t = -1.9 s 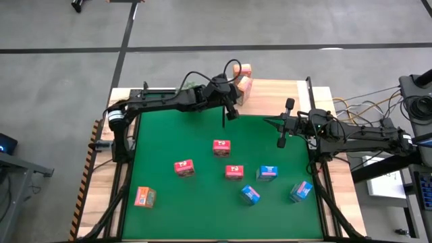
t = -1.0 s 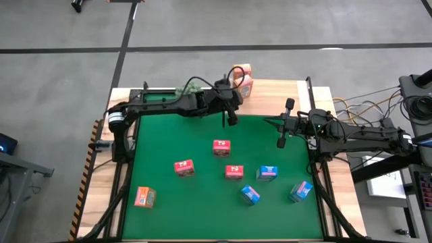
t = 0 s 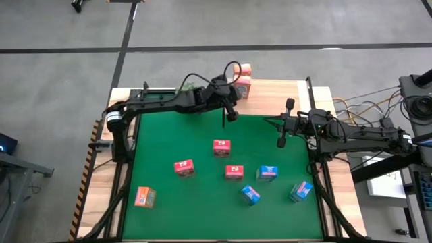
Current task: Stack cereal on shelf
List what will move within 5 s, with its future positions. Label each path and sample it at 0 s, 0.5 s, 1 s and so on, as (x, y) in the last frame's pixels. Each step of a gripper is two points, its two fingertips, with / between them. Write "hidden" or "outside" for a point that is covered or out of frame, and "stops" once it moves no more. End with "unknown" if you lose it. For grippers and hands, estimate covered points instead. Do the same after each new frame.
robot's left gripper: (241, 95)/(241, 95) (237, 113)/(237, 113) (222, 128)/(222, 128) (207, 131)/(207, 131) (207, 130)/(207, 130) (207, 130)/(207, 130) (207, 130)/(207, 130) (206, 132)/(206, 132) stops
robot's right gripper: (263, 118)/(263, 118) (261, 119)/(261, 119) (258, 119)/(258, 119) (250, 117)/(250, 117) (250, 95)/(250, 95) (248, 91)/(248, 91) (245, 98)/(245, 98) (245, 121)/(245, 121) (256, 145)/(256, 145) (269, 163)/(269, 163) (265, 167)/(266, 162)

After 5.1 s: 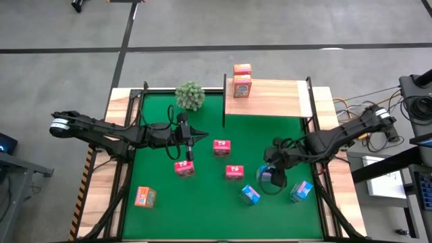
blue cereal box: (267, 173) (267, 173) (267, 173) (266, 173) (265, 171) (263, 154) (264, 120) (268, 101) (271, 86) stops
robot's right gripper: (265, 172)/(265, 163) (267, 178)/(268, 165) (266, 178)/(267, 167) (267, 176)/(267, 168) (268, 173)/(268, 167) (268, 156)/(268, 149) (269, 112)/(269, 106) (272, 89)/(273, 83) (269, 87)/(271, 80) (270, 86)/(274, 76) (264, 81)/(269, 72)

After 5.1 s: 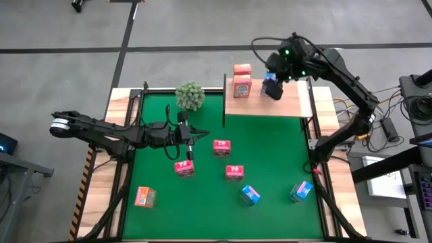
robot's right gripper: (263, 84)/(267, 74) (265, 106)/(267, 102) (266, 99)/(267, 99) (273, 91)/(273, 91) (271, 89)/(272, 89) (263, 93)/(263, 93) (265, 93)/(265, 93) (270, 92)/(270, 92) (280, 93)/(281, 92) (269, 96)/(270, 96) (269, 88)/(269, 88)

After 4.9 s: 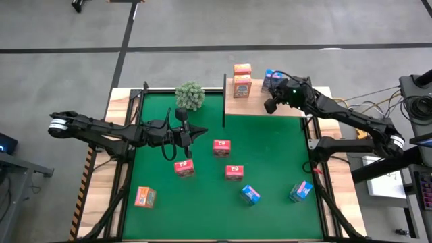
robot's right gripper: (268, 89)/(268, 89) (271, 86)/(271, 86) (270, 87)/(270, 87) (265, 90)/(265, 90) (276, 93)/(276, 93) (275, 87)/(275, 87) (276, 84)/(276, 83) (276, 84)/(276, 84) (276, 88)/(276, 88) (271, 88)/(271, 88) (265, 88)/(265, 88)

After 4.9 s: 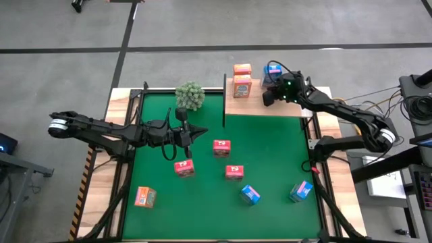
pink cereal box: (221, 148) (221, 148) (221, 148) (221, 148) (221, 148) (221, 148) (221, 148) (221, 148) (221, 148) (222, 148) (234, 143)
robot's left gripper: (208, 129)/(208, 129) (208, 129)/(208, 129) (208, 129)/(208, 129) (208, 130)/(208, 130) (211, 142)/(211, 142) (213, 149)/(213, 149) (214, 149)/(214, 149) (214, 148)/(214, 148) (213, 147)/(213, 147) (213, 146)/(213, 146) (207, 140)/(207, 140)
robot's right gripper: (267, 88)/(267, 88) (261, 88)/(261, 88) (262, 91)/(262, 91) (255, 106)/(256, 106) (250, 131)/(251, 131) (238, 140)/(238, 140) (226, 142)/(226, 140) (221, 152)/(223, 140) (221, 149)/(223, 138) (221, 147)/(222, 141) (237, 139)/(238, 133)

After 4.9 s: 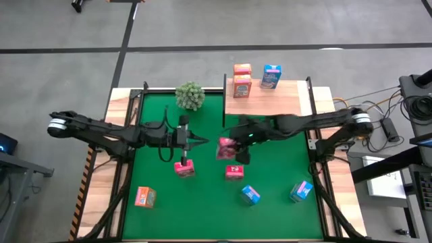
pink cereal box: (226, 148) (263, 119) (286, 98) (289, 96) (291, 98) (291, 99) (290, 100) (290, 100) (290, 100) (291, 99) (291, 97)
robot's right gripper: (229, 144)/(230, 138) (277, 108)/(281, 103) (290, 95)/(295, 91) (286, 95)/(294, 90) (283, 92)/(291, 87) (270, 105)/(276, 99) (280, 130)/(283, 125) (284, 121)/(284, 121) (285, 117)/(285, 117) (286, 113)/(286, 113) (286, 104)/(286, 104)

